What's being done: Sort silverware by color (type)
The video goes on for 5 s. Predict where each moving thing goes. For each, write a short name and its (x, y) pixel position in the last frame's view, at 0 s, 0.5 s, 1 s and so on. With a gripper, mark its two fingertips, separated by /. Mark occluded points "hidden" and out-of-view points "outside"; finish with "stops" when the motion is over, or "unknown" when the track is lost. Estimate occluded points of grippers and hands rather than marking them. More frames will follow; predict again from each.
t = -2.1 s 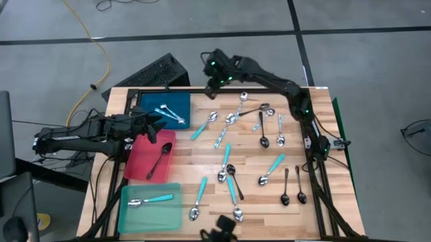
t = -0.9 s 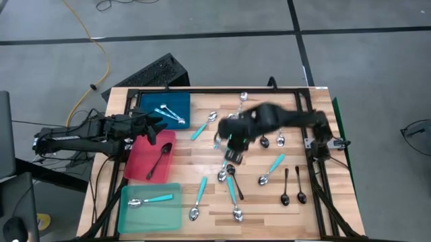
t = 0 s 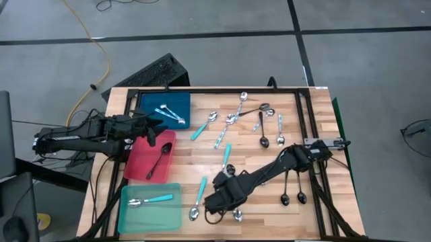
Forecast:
teal-handled spoon: (234, 200) (234, 200) (235, 199) (235, 199) (237, 198) (237, 199) (235, 200) (228, 196) (217, 189) (205, 182) (196, 178)
robot's right gripper: (230, 194)/(238, 186) (231, 194)/(238, 188) (230, 200)/(237, 193) (233, 203)/(240, 197) (237, 203)/(241, 200) (238, 202)/(240, 200) (235, 202)/(237, 201) (228, 195)/(230, 193) (219, 191)/(220, 188) (206, 183)/(205, 181) (190, 180)/(190, 178)

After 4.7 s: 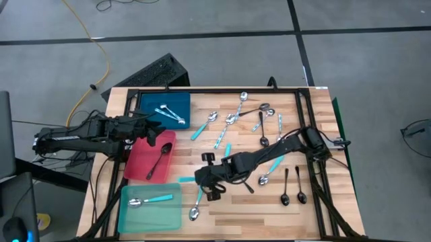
teal-handled spoon: (201, 179) (192, 178) (184, 177) (176, 175) (169, 177) (162, 182) (155, 191) (157, 196) (159, 197) (161, 195) (162, 193)
robot's right gripper: (199, 180)/(199, 177) (184, 179)/(184, 176) (173, 178)/(173, 175) (167, 177)/(167, 174) (165, 177)/(165, 174) (156, 188)/(155, 185) (154, 194)/(153, 192) (157, 199)/(157, 196) (159, 199)/(159, 196) (160, 195)/(160, 193) (161, 195)/(161, 192)

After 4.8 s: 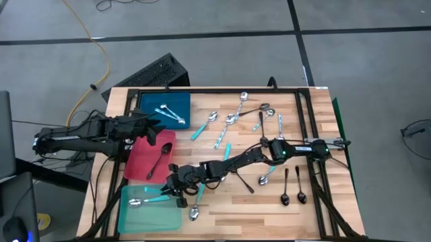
teal-handled spoon: (162, 193) (162, 193) (158, 193) (150, 194) stops
teal-handled spoon: (150, 200) (150, 200) (150, 203) (152, 210) stops
robot's right gripper: (161, 194)/(160, 192) (163, 195)/(162, 192) (163, 195)/(162, 191) (163, 195)/(162, 191) (161, 193)/(161, 189) (160, 189)/(159, 184) (160, 184)/(160, 180) (178, 178)/(178, 174) (212, 172)/(214, 169) (223, 167)/(226, 164) (213, 163)/(221, 157)

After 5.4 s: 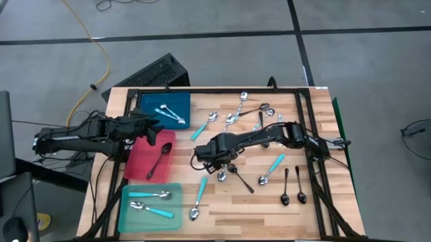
spoon with blue patterned handle: (225, 130) (225, 130) (225, 130) (225, 130) (225, 131) (226, 132) (224, 132) (224, 132) (223, 136) (218, 128) (217, 138)
robot's right gripper: (221, 163)/(229, 158) (218, 147)/(226, 142) (219, 133)/(227, 130) (220, 128)/(228, 128) (220, 129)/(227, 129) (220, 133)/(228, 133) (221, 132)/(225, 133) (223, 132)/(224, 132) (223, 136)/(225, 136) (217, 131)/(219, 131) (221, 132)/(223, 131)

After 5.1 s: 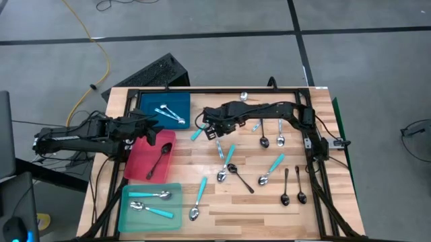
spoon with blue patterned handle: (217, 141) (217, 141) (217, 141) (217, 142) (217, 143) (211, 143) (202, 140) (192, 131) (183, 122) (177, 112) (176, 100)
robot's right gripper: (220, 133)/(224, 131) (213, 139)/(222, 135) (215, 147)/(223, 143) (217, 148)/(220, 147) (218, 149)/(219, 148) (214, 146)/(215, 145) (204, 148)/(206, 147) (189, 141)/(191, 140) (183, 129)/(185, 128) (177, 117)/(178, 116) (180, 105)/(181, 104)

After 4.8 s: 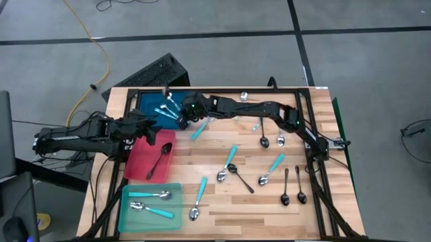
spoon with blue patterned handle: (175, 105) (177, 94) (177, 91) (174, 100) (172, 107) (173, 108) (173, 109) (173, 110) (174, 111) (175, 112) (177, 112)
robot's right gripper: (179, 111)/(180, 110) (181, 102)/(182, 100) (177, 98)/(178, 96) (173, 108)/(175, 107) (176, 112)/(177, 111) (177, 115)/(178, 114) (177, 116)/(179, 114) (177, 116)/(179, 114) (177, 116)/(179, 114) (176, 117)/(180, 113) (176, 114)/(180, 110)

